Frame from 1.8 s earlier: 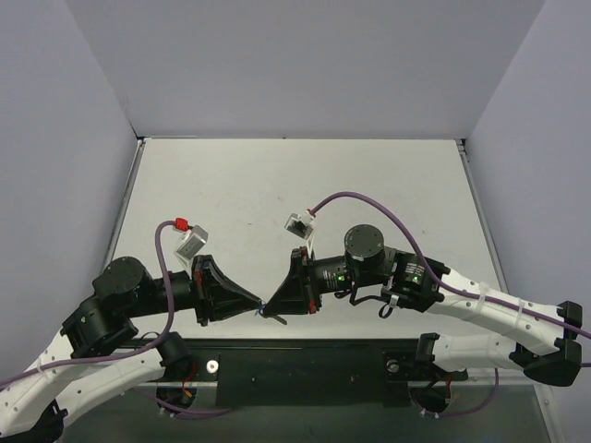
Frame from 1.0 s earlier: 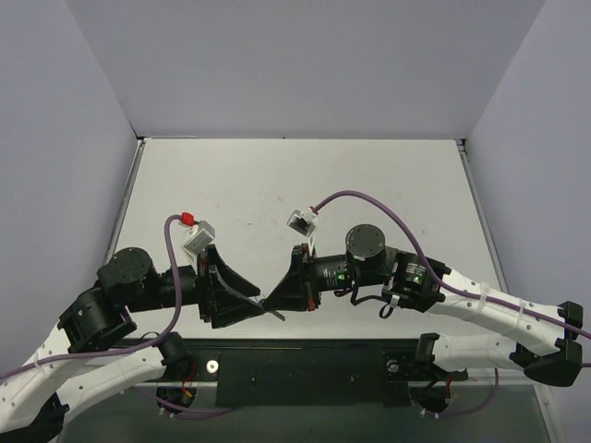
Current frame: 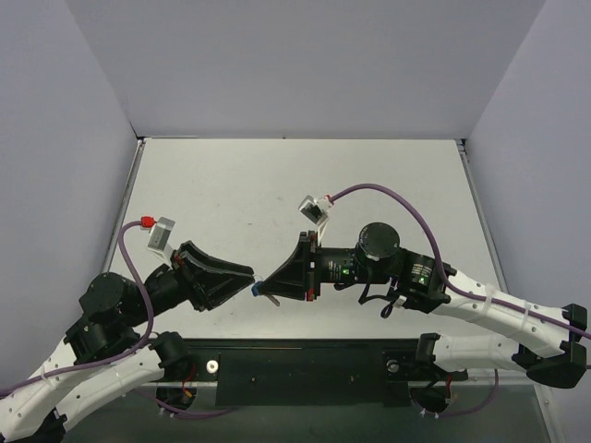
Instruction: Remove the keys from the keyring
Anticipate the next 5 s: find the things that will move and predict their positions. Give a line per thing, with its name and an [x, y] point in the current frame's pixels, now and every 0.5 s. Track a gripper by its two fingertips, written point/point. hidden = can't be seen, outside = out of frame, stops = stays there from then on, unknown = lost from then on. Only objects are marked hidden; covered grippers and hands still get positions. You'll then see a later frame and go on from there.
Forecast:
silver key: [270, 296] [271, 295] [272, 297] [275, 306] [275, 315] [275, 318] [273, 312] [272, 308] [272, 305] stops
blue key tag: [256, 290] [256, 289] [258, 290] [261, 300] [261, 309] [261, 312] [260, 309] [257, 305] [257, 298] [260, 296] hidden
thin metal keyring: [258, 280] [259, 279] [260, 280] [263, 291] [264, 299] [264, 303] [261, 297] [259, 293] [259, 287] stops
robot's left gripper: [253, 269]/[254, 275] [257, 271]/[258, 274] [259, 274]/[259, 274] [264, 287]/[264, 287] [266, 296]/[266, 296] [264, 299]/[264, 299] [258, 288]/[261, 298] [251, 283]/[255, 295] [255, 278]/[256, 285] [258, 278]/[258, 281] [261, 283]/[261, 284]
robot's right gripper: [259, 287]/[260, 285] [260, 286]/[261, 284] [261, 286]/[262, 285] [264, 297]/[265, 296] [265, 307]/[266, 306] [264, 311]/[265, 309] [262, 306]/[262, 304] [261, 300]/[261, 299] [262, 296]/[263, 295] stops

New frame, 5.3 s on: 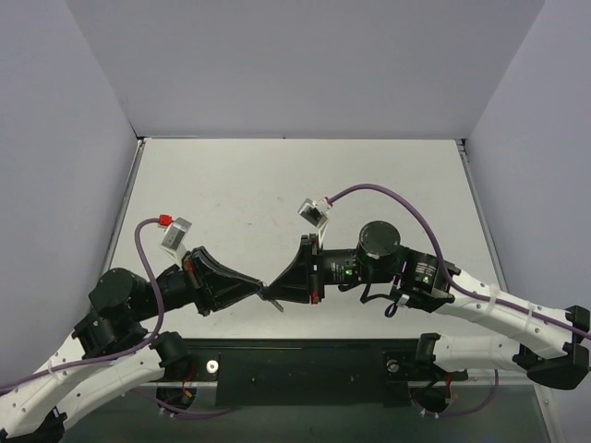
silver key: [273, 302] [279, 308] [287, 312] [285, 305] [284, 296] [298, 288] [316, 278] [329, 271] hidden [307, 236] [293, 244]
blue key tag: hidden hidden [271, 307] [271, 314] [271, 323] [270, 312] [268, 299] [267, 292] hidden hidden hidden
thin metal keyring: [263, 286] [269, 293] [273, 300] [273, 308] [272, 316] [273, 306] [272, 293] [272, 286] hidden hidden hidden
robot's left gripper: [263, 284]/[263, 284] [270, 291]/[270, 291] [273, 300]/[273, 300] [271, 306]/[271, 306] [271, 315]/[271, 315] [279, 316]/[279, 316] [275, 300]/[275, 300] [266, 288]/[266, 288] [250, 286]/[250, 286] [244, 280]/[244, 280] [243, 276]/[243, 276]
robot's right gripper: [263, 294]/[264, 292] [270, 298]/[271, 297] [275, 304]/[276, 302] [275, 299]/[276, 298] [272, 289]/[273, 288] [274, 289]/[275, 287] [291, 274]/[293, 273] [330, 262]/[333, 261] [327, 258]/[330, 257] [306, 235]/[308, 235] [288, 231]/[308, 230]

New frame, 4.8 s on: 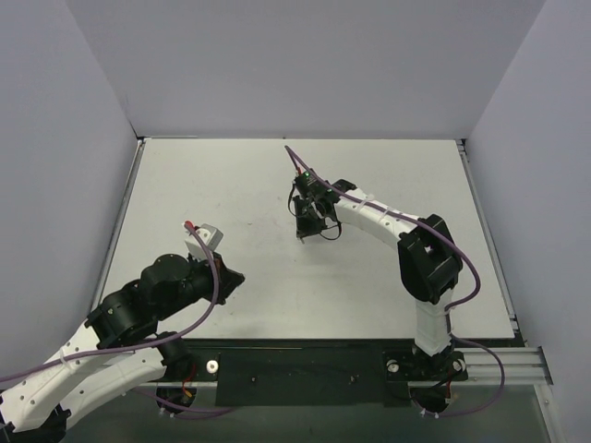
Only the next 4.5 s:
silver key: [301, 238] [283, 251] [274, 258] stops
blue key tag: hidden hidden hidden hidden hidden hidden hidden [238, 249] [236, 263] [235, 270]
robot's left gripper: [243, 276]/[243, 276] [244, 276]/[244, 276] [244, 275]/[244, 275] [245, 274]/[245, 274] [254, 259]/[254, 259] [273, 233]/[273, 233] [274, 224]/[274, 224] [215, 239]/[241, 235] [196, 231]/[226, 228] [180, 251]/[210, 249]
robot's right gripper: [298, 235]/[302, 235] [295, 232]/[319, 231] [323, 254]/[348, 251] [342, 273]/[367, 269] [344, 273]/[369, 269] [346, 270]/[371, 268] stops

